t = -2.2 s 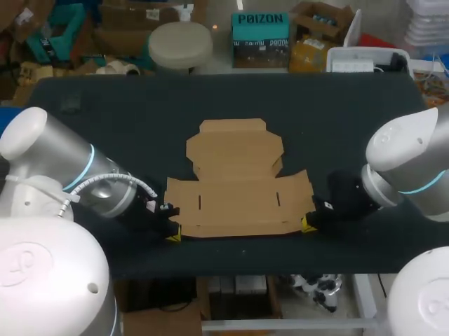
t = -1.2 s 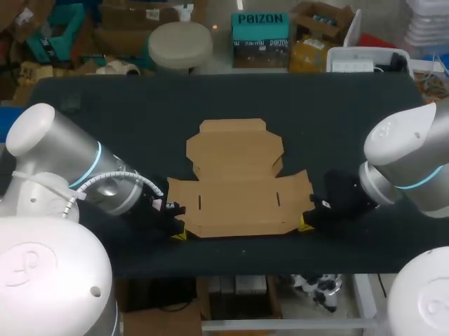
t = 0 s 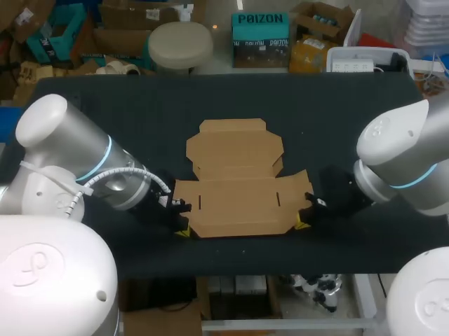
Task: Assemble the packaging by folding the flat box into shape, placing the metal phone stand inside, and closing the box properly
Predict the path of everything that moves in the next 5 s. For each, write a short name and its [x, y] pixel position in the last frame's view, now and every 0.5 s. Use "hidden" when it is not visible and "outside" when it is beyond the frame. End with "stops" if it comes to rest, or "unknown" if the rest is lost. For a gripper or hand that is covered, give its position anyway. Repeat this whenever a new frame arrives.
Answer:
robot's left gripper: [184, 230] [188, 227] [191, 226] [196, 225] [202, 226] [206, 227] [207, 229] [207, 230] [209, 231] [209, 224] [202, 213]
robot's right gripper: [300, 224] [298, 222] [294, 222] [290, 221] [285, 223] [282, 227] [280, 227] [279, 228] [279, 228] [284, 224] [298, 218]

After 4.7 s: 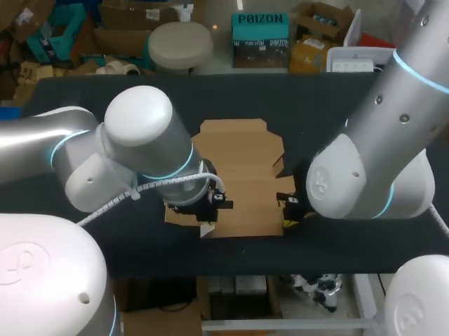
robot's left gripper: [209, 219] [197, 209] [186, 198] [175, 188] [163, 176] [164, 175] [161, 157] [160, 146] [160, 141] [160, 135] [158, 134]
robot's right gripper: [290, 221] [303, 215] [312, 203] [323, 185] [329, 172] [330, 170] [328, 156] [316, 155] [309, 148] [296, 147] [292, 147]

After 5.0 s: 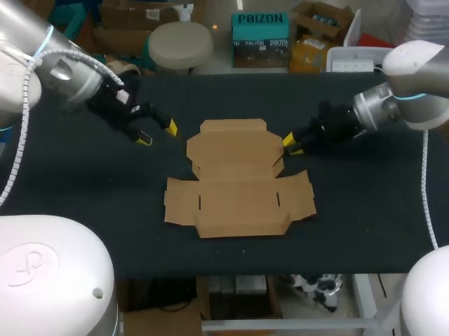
brown cardboard box: [239, 183] [239, 183] [238, 182] [236, 180] [236, 176] [242, 171] [243, 168] [243, 164] [243, 163] [241, 160] [238, 158]
robot's left gripper: [158, 134] [155, 135] [153, 137] [151, 139] [159, 137] [164, 135] [169, 136] [173, 128] [180, 121] [192, 117] [199, 116]
robot's right gripper: [292, 147] [284, 148] [278, 148] [274, 147] [276, 139] [285, 132] [285, 130] [288, 125] [290, 123] [286, 118] [283, 116]

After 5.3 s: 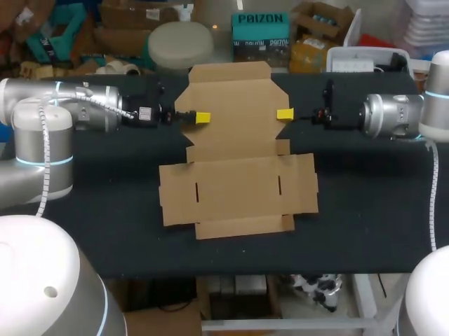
brown cardboard box: [236, 156] [234, 155] [234, 153] [234, 151] [234, 146] [235, 135] [237, 125] [239, 120] [239, 119] [241, 117] [247, 110]
robot's left gripper: [202, 115] [205, 114] [207, 113] [207, 113] [208, 108] [208, 98] [211, 90] [211, 85] [211, 85] [214, 82] [222, 78]
robot's right gripper: [282, 115] [281, 114] [280, 113] [281, 113] [292, 106] [317, 102] [337, 107] [342, 109] [341, 110] [361, 118] [367, 155]

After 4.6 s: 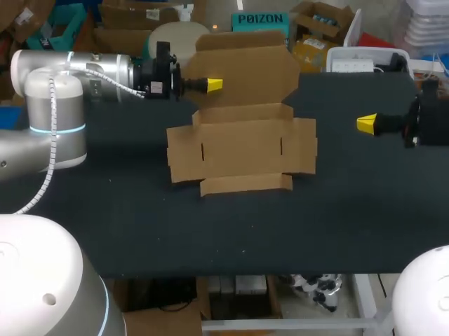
brown cardboard box: [242, 116] [248, 108] [250, 104] [252, 100] [253, 96] [253, 103] [253, 111] [252, 116] [251, 120] stops
robot's left gripper: [216, 81] [223, 78] [226, 79] [226, 77] [228, 71] [227, 75] [226, 85] [227, 87] [224, 91] stops
robot's right gripper: [364, 124] [367, 163] [371, 178] [368, 177] [364, 192] [365, 206] [362, 214] [346, 218] [323, 219] [310, 217] [297, 215]

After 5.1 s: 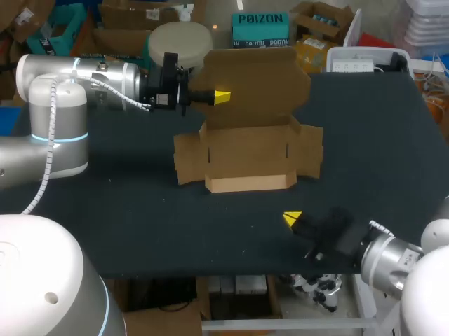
robot's right gripper: [291, 216] [270, 208] [255, 196] [248, 193] [249, 193] [249, 194] [251, 191] [255, 185] stops

